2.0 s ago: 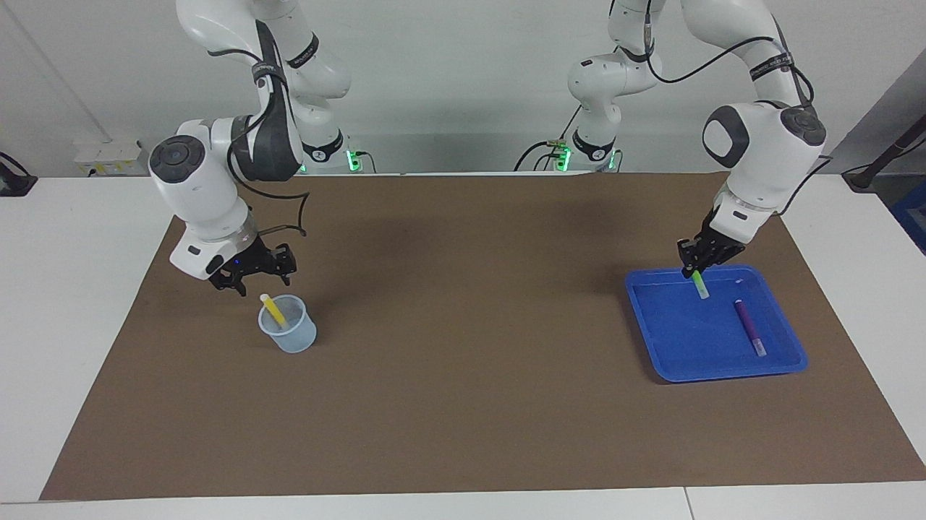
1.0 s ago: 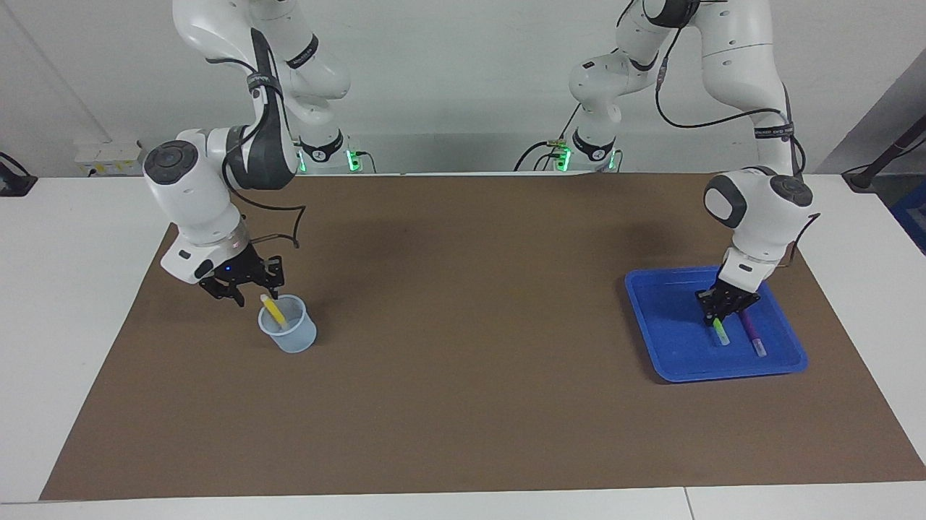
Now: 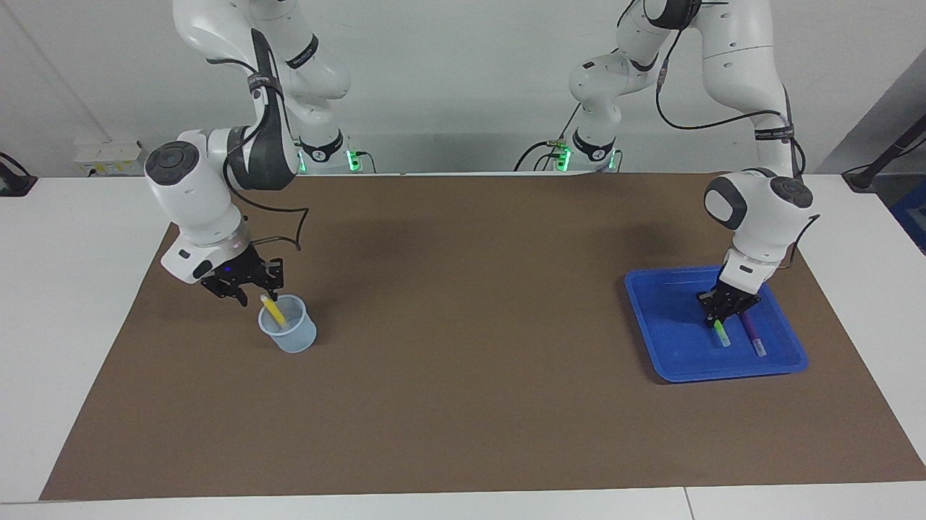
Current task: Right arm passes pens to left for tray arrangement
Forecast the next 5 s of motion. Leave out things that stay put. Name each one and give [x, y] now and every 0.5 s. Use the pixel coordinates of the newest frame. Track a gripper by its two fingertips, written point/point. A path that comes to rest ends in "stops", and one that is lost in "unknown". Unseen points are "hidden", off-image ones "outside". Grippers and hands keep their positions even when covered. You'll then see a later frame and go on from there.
yellow pen: [279, 318] [279, 318] [279, 318] [279, 318] [279, 318] [277, 319] [279, 317] [269, 291] [310, 265] [413, 254] [483, 247]
robot's left gripper: [711, 326]/[718, 326] [712, 328]/[719, 327] [711, 328]/[723, 327] [703, 325]/[740, 323] [705, 325]/[744, 323] [716, 324]/[759, 322] [703, 310]/[744, 310] [695, 303]/[732, 296] [663, 279]/[685, 263] [640, 268]/[650, 242] [628, 269]/[628, 238]
robot's right gripper: [248, 303]/[276, 299] [252, 304]/[275, 301] [255, 305]/[272, 303] [256, 305]/[273, 303] [257, 305]/[272, 303] [261, 305]/[270, 303] [262, 303]/[271, 301] [253, 277]/[263, 276] [287, 248]/[297, 246] [407, 234]/[415, 233] [488, 229]/[494, 230]

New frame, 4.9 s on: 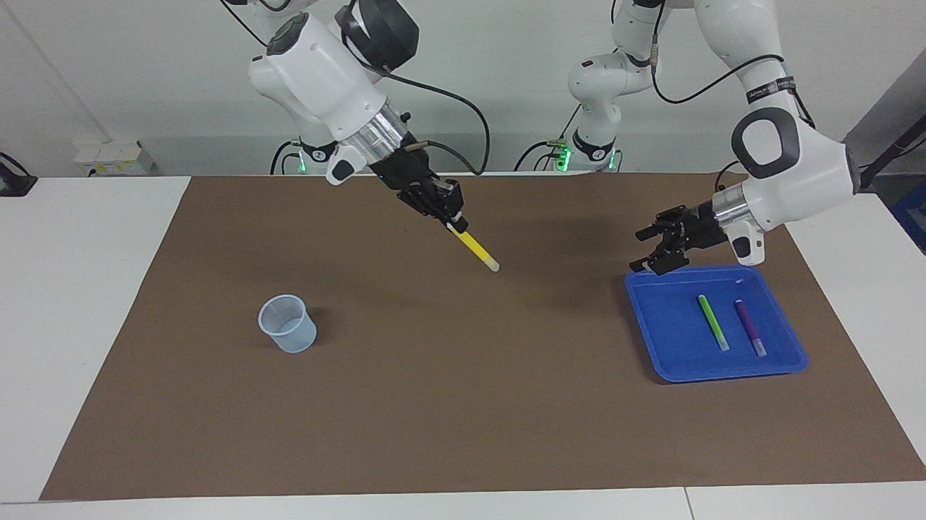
yellow pen: [475, 247] [516, 248] [552, 253] [553, 253] [553, 253] [553, 253] [553, 254] [553, 254] [559, 255] [578, 260] [603, 266]
robot's left gripper: [633, 269]/[635, 239] [625, 273]/[619, 239] [600, 270]/[595, 236] [572, 269]/[570, 239] [560, 270]/[558, 243] [557, 271]/[555, 250] [554, 267]/[554, 256] [554, 264]/[554, 258] [559, 266]/[559, 260] [584, 272]/[585, 267] [600, 275]/[605, 272]
robot's right gripper: [474, 229]/[481, 230] [518, 237]/[525, 238] [537, 237]/[544, 238] [538, 237]/[544, 238] [537, 237]/[543, 238] [537, 238]/[543, 238] [537, 238]/[543, 239] [537, 238]/[543, 239] [531, 237]/[547, 240] [488, 238]/[524, 245] [403, 232]/[448, 232]

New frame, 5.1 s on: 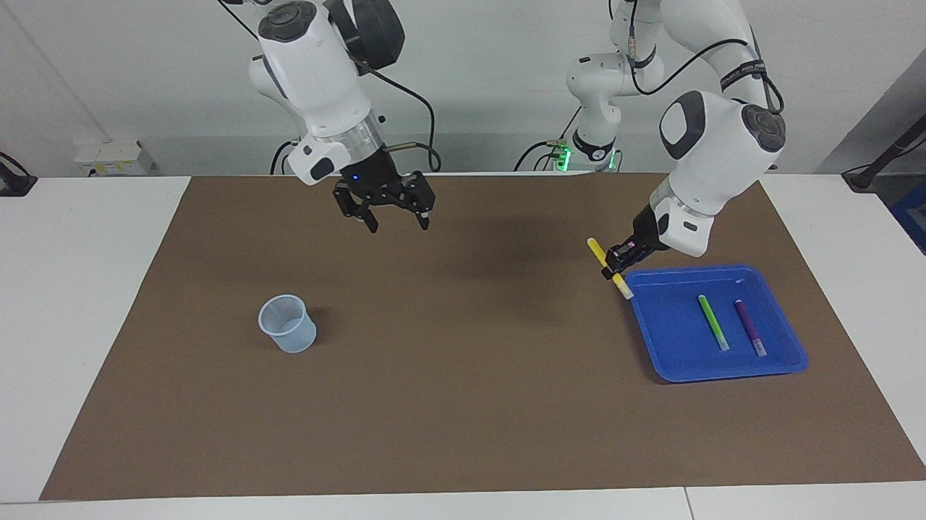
yellow pen: [609, 267] [621, 272] [648, 286] [654, 293] [667, 306] [677, 321] [677, 326] [675, 327] [674, 326] [670, 324] [669, 320]
robot's left gripper: [607, 276]/[612, 274] [625, 284]/[632, 283] [646, 294]/[653, 294] [652, 300]/[658, 300] [666, 314]/[672, 314] [676, 329]/[682, 329] [676, 334]/[683, 334] [672, 334]/[678, 333] [670, 333]/[677, 333] [667, 330]/[673, 329] [666, 326]/[672, 326]
robot's right gripper: [378, 230]/[425, 227] [282, 216]/[332, 209] [248, 178]/[299, 172] [223, 177]/[274, 172] [226, 178]/[277, 173] [238, 191]/[288, 185] [239, 191]/[289, 184] [242, 190]/[292, 183] [227, 188]/[277, 181] stops

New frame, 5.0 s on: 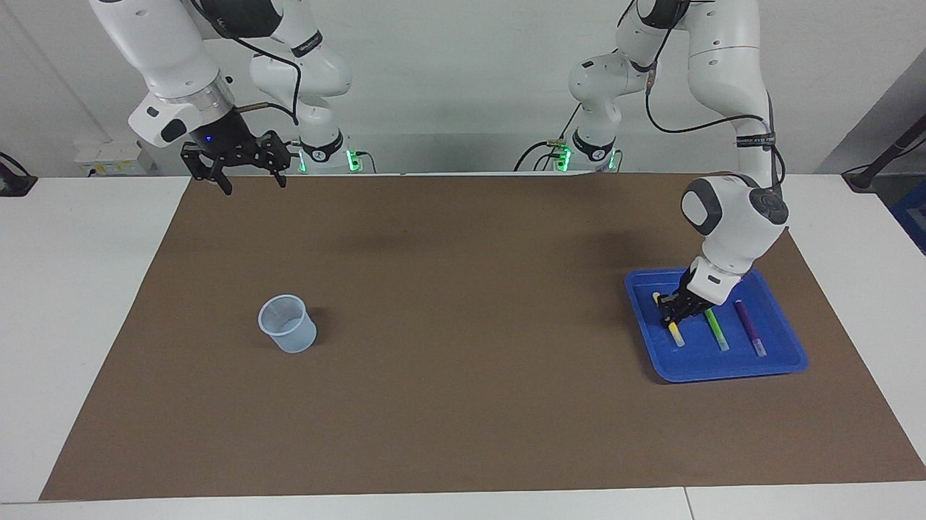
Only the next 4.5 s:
robot's left gripper: [665, 326]/[672, 325] [655, 326]/[685, 321] [663, 327]/[697, 323] [669, 310]/[706, 306] [670, 289]/[707, 286] [676, 266]/[715, 263] [686, 220]/[730, 215] [704, 216]/[749, 209] [702, 209]/[749, 202] [701, 208]/[749, 201]

